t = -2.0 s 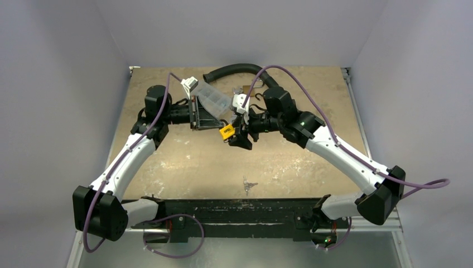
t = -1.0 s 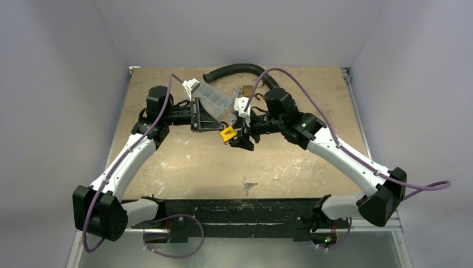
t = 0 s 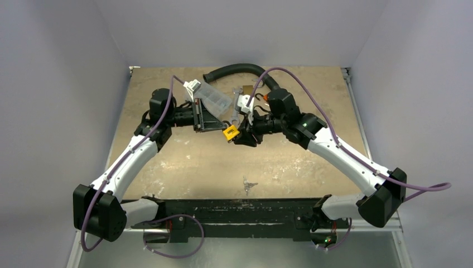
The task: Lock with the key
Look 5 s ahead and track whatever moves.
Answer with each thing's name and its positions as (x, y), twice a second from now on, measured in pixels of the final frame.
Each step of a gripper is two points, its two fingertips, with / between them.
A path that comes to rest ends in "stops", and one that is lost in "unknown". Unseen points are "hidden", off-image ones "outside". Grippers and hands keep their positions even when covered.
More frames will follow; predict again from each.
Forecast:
yellow padlock: (231, 132) (230, 125) (229, 123) (227, 147) (226, 172) (232, 182) stops
robot's left gripper: (226, 128)/(227, 127) (226, 123)/(227, 123) (224, 121)/(225, 120) (219, 132)/(219, 132) (223, 167)/(224, 167) (230, 176)/(231, 176) (231, 178)/(233, 178) (223, 170)/(232, 172) (207, 130)/(219, 131) stops
robot's right gripper: (234, 140)/(236, 132) (234, 133)/(236, 128) (233, 131)/(237, 125) (241, 141)/(246, 119) (252, 139)/(262, 119) (254, 135)/(265, 118) (254, 135)/(265, 118) (253, 134)/(265, 118) (254, 106)/(270, 94) (251, 101)/(265, 92) (259, 100)/(273, 94)

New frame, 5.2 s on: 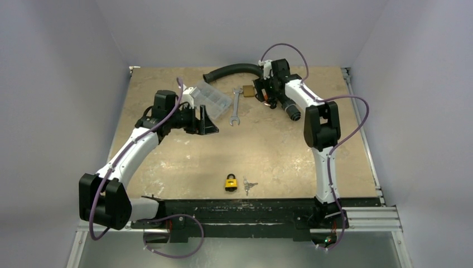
orange padlock: (265, 97) (264, 97) (263, 104) (257, 98) (244, 125) (240, 139) (238, 147) (237, 149) (236, 149) (238, 144) (239, 135)
black-headed keys: (271, 104) (268, 106) (269, 111) (269, 108) (259, 134) (256, 147) (254, 154) (253, 155) (252, 157) (252, 150) (253, 139)
robot's left gripper: (207, 128)/(218, 130) (206, 126)/(217, 127) (206, 124)/(216, 125) (211, 125)/(218, 127) (214, 131)/(217, 135) (221, 142)/(222, 147) (226, 146)/(227, 149) (228, 149)/(228, 151) (229, 149)/(229, 149) (228, 144)/(228, 145) (230, 133)/(230, 134)
robot's right gripper: (259, 99)/(274, 93) (261, 102)/(272, 97) (263, 110)/(272, 106) (258, 99)/(265, 92) (249, 128)/(252, 120) (245, 147)/(245, 138) (243, 152)/(242, 143) (241, 153)/(240, 145) (241, 155)/(240, 143) (244, 143)/(246, 123) (245, 143)/(246, 126)

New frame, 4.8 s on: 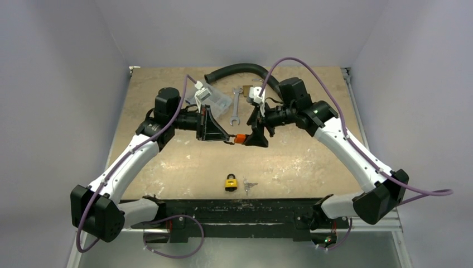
robot's right gripper: (245, 143)/(247, 123) (244, 142)/(244, 131) (244, 143)/(243, 136) stops

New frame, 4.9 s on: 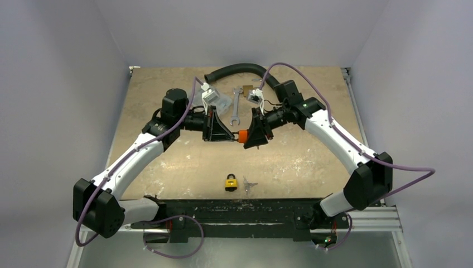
orange padlock: (242, 136) (242, 136) (242, 138) (242, 138) (241, 135) (236, 125) (249, 143) (261, 164) (269, 179) (271, 182) (271, 176)
black-headed keys: (256, 143) (255, 141) (255, 141) (256, 141) (254, 141) (266, 142) (284, 142) (298, 141) (304, 143) (307, 145) (307, 147)
robot's left gripper: (235, 137)/(235, 138) (233, 137)/(234, 138) (234, 138)/(234, 139) (234, 138)/(234, 139) (231, 133)/(231, 134) (226, 121)/(227, 122) (238, 135)/(239, 136) (263, 170)/(263, 171) (266, 183)/(266, 184) (269, 176)/(269, 177) (266, 167)/(267, 171)
robot's right gripper: (243, 146)/(243, 142) (253, 136)/(253, 123) (258, 142)/(257, 135) (256, 137)/(256, 135) (255, 137)/(255, 136) (271, 137)/(271, 136) (287, 140)/(287, 139) (305, 136)/(306, 135) (310, 139)/(311, 138) (310, 141)/(311, 141) (309, 144)/(309, 144)

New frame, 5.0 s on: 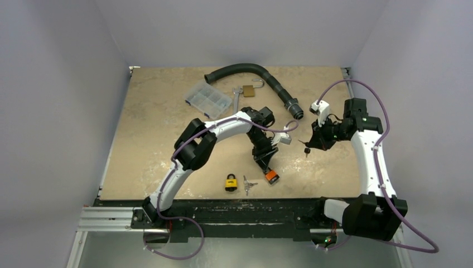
black-headed keys: (307, 147) (299, 150) (291, 163) (287, 171) (284, 169) stops
brass padlock: (251, 89) (251, 89) (251, 89) (251, 89) (251, 89) (251, 89) (251, 89) (251, 89) (251, 89) (252, 91) (256, 108)
robot's left gripper: (266, 167)/(266, 171) (255, 132)/(258, 144) (242, 120)/(247, 137) (242, 121)/(247, 138) (242, 120)/(247, 137) (240, 117)/(247, 133) (240, 90)/(251, 105) (242, 89)/(254, 101) (239, 79)/(253, 86) (247, 85)/(256, 90) (254, 104)/(257, 106)
robot's right gripper: (309, 144)/(309, 144) (300, 147)/(300, 147) (291, 160)/(292, 159) (287, 167)/(287, 167) (283, 164)/(286, 158) (276, 128)/(285, 116) (269, 106)/(283, 96) (272, 106)/(287, 96) (273, 111)/(288, 101) stops

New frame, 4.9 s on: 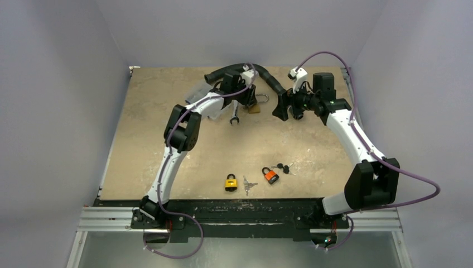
brass padlock: (256, 105) (257, 125) (256, 134) (256, 135) stops
robot's left gripper: (253, 100)/(257, 102) (254, 125)/(258, 129) (232, 112)/(240, 117) (208, 100)/(219, 106) (207, 98)/(218, 105) (207, 99)/(218, 105) (205, 98)/(219, 107) (204, 99)/(219, 108) (204, 99)/(219, 108) (205, 99)/(219, 106) (204, 111)/(217, 114)
robot's right gripper: (273, 112)/(288, 103) (275, 118)/(290, 108) (266, 132)/(279, 125) (251, 130)/(265, 122) (239, 132)/(252, 123) (235, 140)/(246, 128) (245, 134)/(256, 118) (251, 141)/(261, 125) (253, 144)/(262, 130) stops

